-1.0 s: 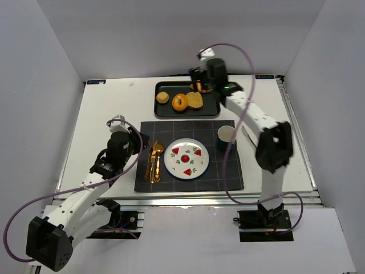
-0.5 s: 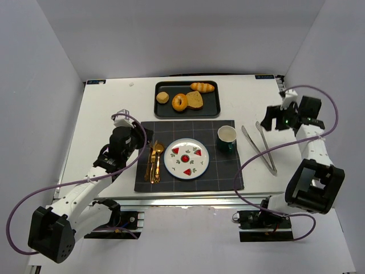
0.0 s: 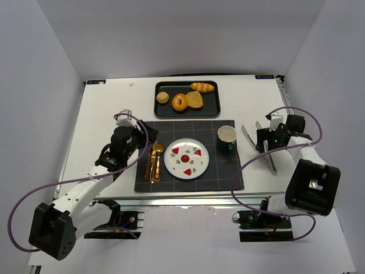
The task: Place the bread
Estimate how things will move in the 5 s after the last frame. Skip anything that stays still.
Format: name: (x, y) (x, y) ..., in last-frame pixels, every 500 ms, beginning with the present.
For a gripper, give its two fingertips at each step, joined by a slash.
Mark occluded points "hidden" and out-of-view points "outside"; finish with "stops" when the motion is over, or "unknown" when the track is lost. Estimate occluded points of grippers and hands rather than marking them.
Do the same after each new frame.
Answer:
metal tongs: (261, 147) (261, 147) (254, 117) (224, 93) (215, 101) (216, 101) (217, 102) (216, 103) (213, 103) (209, 112) (209, 142)
bread slice: (194, 100) (194, 100) (194, 100) (194, 100) (194, 100) (194, 100) (194, 100) (193, 99) (189, 100) (180, 110) (175, 145)
robot's right gripper: (257, 148)/(273, 145) (258, 156)/(270, 150) (259, 142)/(261, 141) (220, 100)/(224, 97) (216, 103)/(220, 101) (218, 105)/(223, 104) (215, 107)/(220, 107) (215, 107)/(217, 108) (214, 104)/(216, 104) (218, 98)/(220, 97) (213, 150)/(214, 148)

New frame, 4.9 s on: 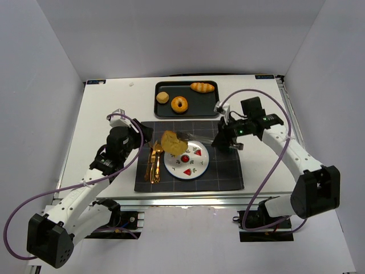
metal tongs: (208, 140) (213, 150) (209, 138) (201, 109) (201, 104) (199, 108) (200, 106) (206, 127) (210, 144) (211, 147) (220, 133)
bread slice: (174, 143) (182, 157) (184, 160) stops
orange bagel: (179, 104) (179, 104) (179, 104) (179, 104) (179, 104) (178, 105) (177, 102) (177, 128) (180, 150) (183, 155) (183, 154)
robot's right gripper: (211, 145)/(212, 143) (216, 158)/(218, 154) (213, 142)/(215, 139) (200, 112)/(205, 112) (199, 108)/(205, 108) (197, 112)/(202, 112) (200, 110)/(201, 110) (208, 133)/(209, 132) (215, 154)/(216, 152) (214, 152)/(217, 147) (220, 129)/(220, 129)

